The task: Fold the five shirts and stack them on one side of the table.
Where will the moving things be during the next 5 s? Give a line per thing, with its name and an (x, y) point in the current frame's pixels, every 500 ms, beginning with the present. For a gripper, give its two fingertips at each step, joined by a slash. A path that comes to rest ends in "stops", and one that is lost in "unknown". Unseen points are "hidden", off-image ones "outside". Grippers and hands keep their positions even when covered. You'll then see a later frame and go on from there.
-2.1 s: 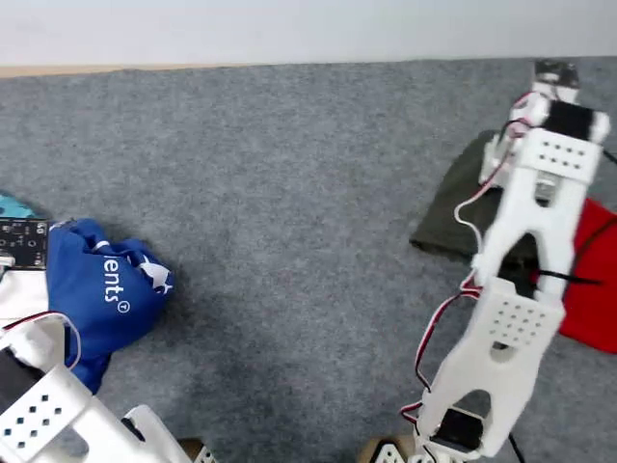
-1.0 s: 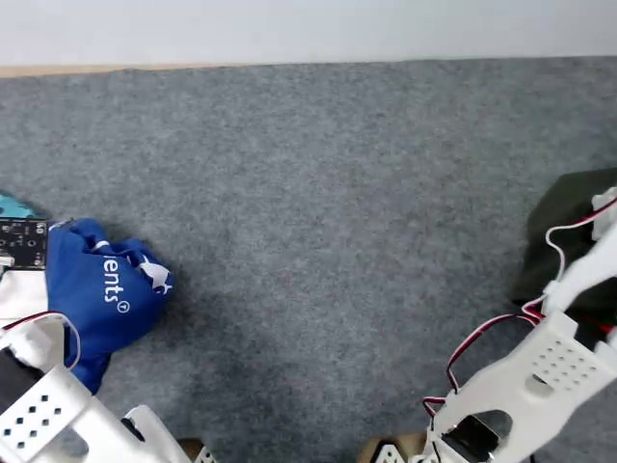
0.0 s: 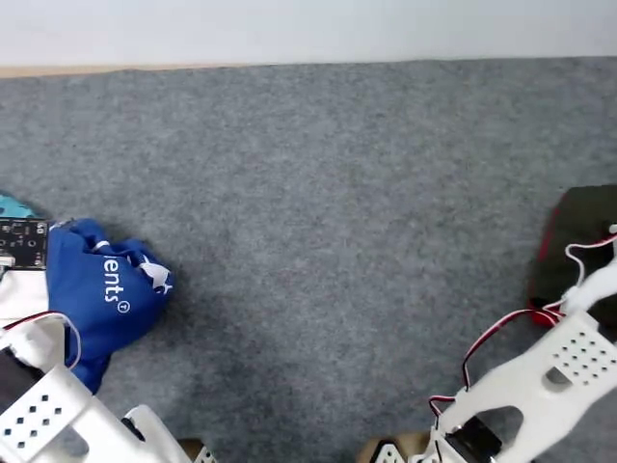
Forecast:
blue shirt with white print: (88, 300) (88, 300) (88, 300) (88, 300) (88, 300) (88, 300) (88, 300) (88, 300) (88, 300) (86, 297) (85, 231)
left gripper: (60, 340)/(50, 341) (60, 340)/(50, 341) (60, 340)/(50, 341) (60, 340)/(50, 341) (60, 340)/(50, 341) (60, 340)/(50, 341) (63, 340)/(49, 341) (54, 324)/(28, 327) (77, 292)/(32, 288) (70, 281)/(47, 278) (53, 209)/(42, 207)
right gripper: outside outside outside outside outside outside (594, 280)/(604, 287) (545, 316)/(554, 322) (531, 326)/(540, 332) stops

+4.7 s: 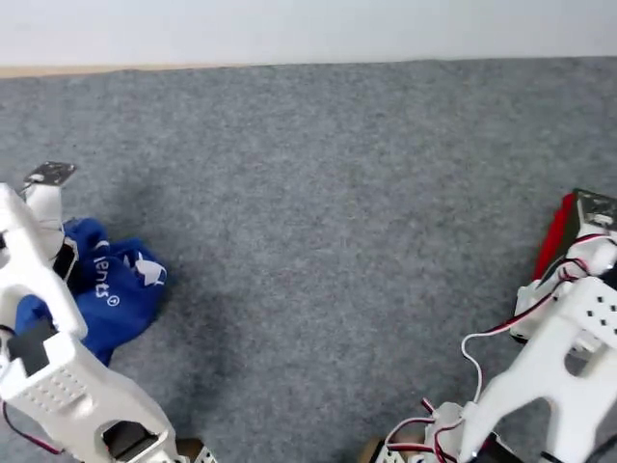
blue shirt with white print: (85, 296) (85, 188) (241, 218) (244, 240) (247, 261) (249, 270) (250, 269) (252, 268) (260, 253) (274, 228) (287, 203)
left gripper: (63, 280)/(53, 278) (46, 162)/(35, 159) (193, 183)/(181, 178) (147, 216)/(120, 216) (100, 249)/(59, 253) (81, 263)/(35, 268) (79, 263)/(35, 268) (77, 264)/(35, 268) (78, 266)/(37, 270) (81, 269)/(41, 273) (84, 272)/(45, 276)
right gripper: (530, 326)/(540, 332) (534, 325)/(544, 331) (532, 324)/(542, 330) (436, 298)/(450, 294) (339, 273)/(358, 258) (303, 252)/(321, 236) (306, 234)/(321, 222) (310, 216)/(321, 209) (319, 185)/(329, 180) (331, 147)/(341, 142) (343, 109)/(354, 103)

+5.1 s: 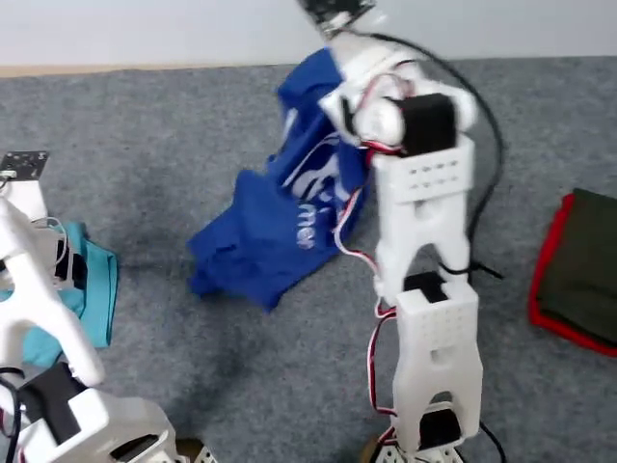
blue shirt with white print: (289, 198) (334, 164) (378, 130) (306, 161) (251, 227) (267, 239) (285, 253) (288, 259) (292, 257) (296, 255) (298, 253)
left gripper: (85, 273)/(46, 277) (69, 266)/(35, 269) (53, 259)/(23, 260) (71, 269)/(28, 270) (75, 270)/(27, 271) (96, 262)/(43, 262) (104, 260)/(47, 258) (114, 257)/(59, 252) (143, 245)/(91, 239) (172, 233)/(124, 226) (196, 224)/(151, 215)
right gripper: (345, 101)/(357, 95) (375, 60)/(388, 54) (405, 19)/(419, 12) (277, 76)/(289, 67) (185, 195)/(196, 185) (195, 263)/(228, 231) (231, 282)/(250, 266) (270, 294)/(279, 285) (277, 286)/(287, 276) (284, 277)/(295, 267) (293, 264)/(306, 253)

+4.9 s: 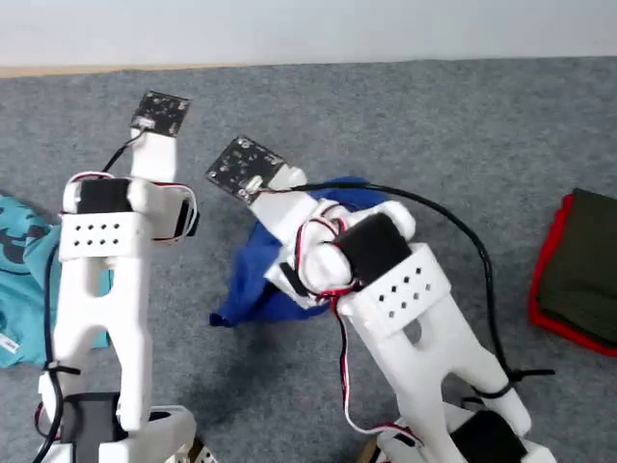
blue shirt with white print: (299, 253) (296, 254) (294, 255) (292, 256) (292, 256) (280, 254) (262, 275) (261, 290) stops
left gripper: (196, 224)/(150, 215) (196, 223)/(151, 214) (196, 222)/(152, 213) (203, 223)/(164, 215) (240, 236)/(222, 230) (211, 235)/(201, 229) (161, 313)/(152, 304) (172, 332)/(134, 307) (217, 291)/(177, 270) (235, 287)/(199, 265) (239, 288)/(211, 268)
right gripper: (289, 271)/(302, 260) (306, 237)/(324, 225) (324, 203)/(347, 189) (352, 179)/(380, 164) (427, 194)/(456, 185) (458, 202)/(488, 195) (459, 204)/(489, 196) (459, 204)/(489, 197) (459, 205)/(489, 197) (458, 205)/(488, 198) (451, 219)/(475, 213)

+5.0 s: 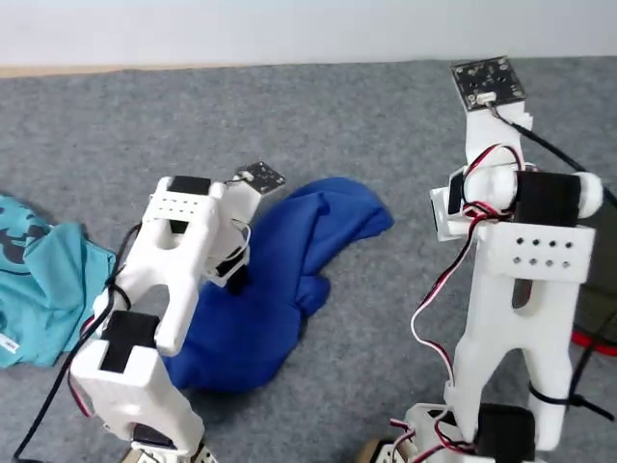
blue shirt with white print: (262, 291) (262, 293) (262, 293) (262, 293) (262, 293) (261, 293) (257, 287) (214, 268) (209, 268) (203, 269) (198, 269)
left gripper: (239, 288)/(211, 268) (240, 286)/(218, 269) (241, 283)/(216, 266) (240, 291)/(216, 271) (250, 287)/(230, 271) (234, 284)/(226, 277) (214, 253)/(205, 246) (54, 243)/(43, 244) (42, 251)/(31, 253) (30, 260)/(20, 263) (18, 268)/(8, 272)
right gripper: (451, 219)/(475, 213) (451, 219)/(475, 213) (451, 219)/(475, 213) (451, 219)/(475, 213) (451, 219)/(475, 213) (451, 219)/(475, 213) (451, 219)/(475, 213) (398, 224)/(422, 215) (353, 234)/(375, 223) (308, 244)/(327, 231) (263, 254)/(280, 238)

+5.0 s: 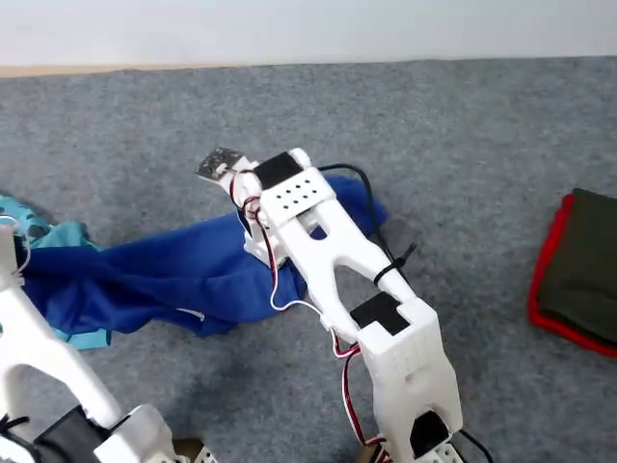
blue shirt with white print: (198, 269) (198, 269) (198, 270) (198, 270) (198, 270) (198, 270) (200, 234) (236, 162) (265, 241) (270, 270) (270, 217)
left gripper: (18, 268)/(8, 272) (22, 266)/(11, 270) (25, 269)/(15, 273) (27, 272)/(16, 276) (27, 272)/(16, 276) (27, 272)/(16, 276) (20, 199)/(8, 201) (14, 72)/(2, 75) outside outside (83, 63)/(69, 60)
right gripper: (263, 254)/(280, 238) (258, 246)/(275, 231) (263, 255)/(278, 240) (265, 261)/(277, 248) (261, 260)/(271, 249) (256, 258)/(265, 251) (348, 171)/(359, 163) (461, 84)/(474, 76) (583, 96)/(600, 95) (605, 152)/(615, 150) (468, 98)/(481, 93)

